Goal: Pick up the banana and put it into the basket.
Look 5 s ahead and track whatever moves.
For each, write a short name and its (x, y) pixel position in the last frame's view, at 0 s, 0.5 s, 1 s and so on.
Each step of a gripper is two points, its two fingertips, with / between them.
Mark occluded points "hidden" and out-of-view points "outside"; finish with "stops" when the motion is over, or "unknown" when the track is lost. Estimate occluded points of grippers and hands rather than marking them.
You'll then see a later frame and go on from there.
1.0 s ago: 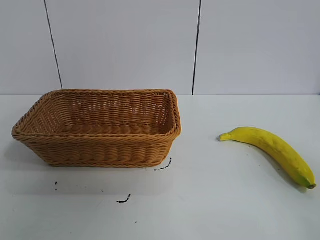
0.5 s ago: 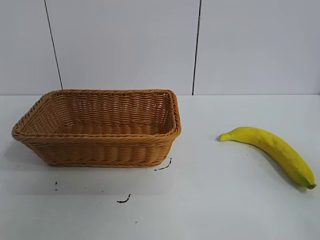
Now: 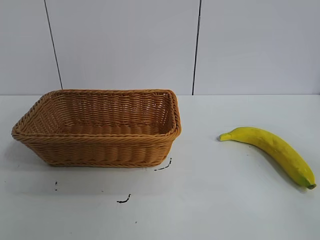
yellow banana: (275, 149) (275, 149) (275, 149) (275, 149) (275, 149) (279, 136) (284, 121) (290, 89) (232, 73) (164, 64) (103, 68)
black robot gripper: outside outside (314, 84)/(319, 77) (279, 110)/(316, 103) (261, 143)/(300, 137) (268, 135)/(302, 129) (278, 125)/(306, 118) (287, 96)/(313, 89) (231, 81)/(255, 72) (165, 72)/(187, 61) (106, 76)/(124, 63)

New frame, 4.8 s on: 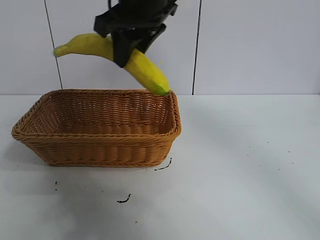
yellow banana: (118, 58) (96, 83) (97, 102) (105, 123) stops
black robot gripper: (121, 66)/(141, 53) (99, 88)/(114, 75) (98, 103)/(111, 90) (93, 112)/(110, 93) (123, 70)/(158, 58) (183, 44)/(226, 39) outside outside outside outside outside

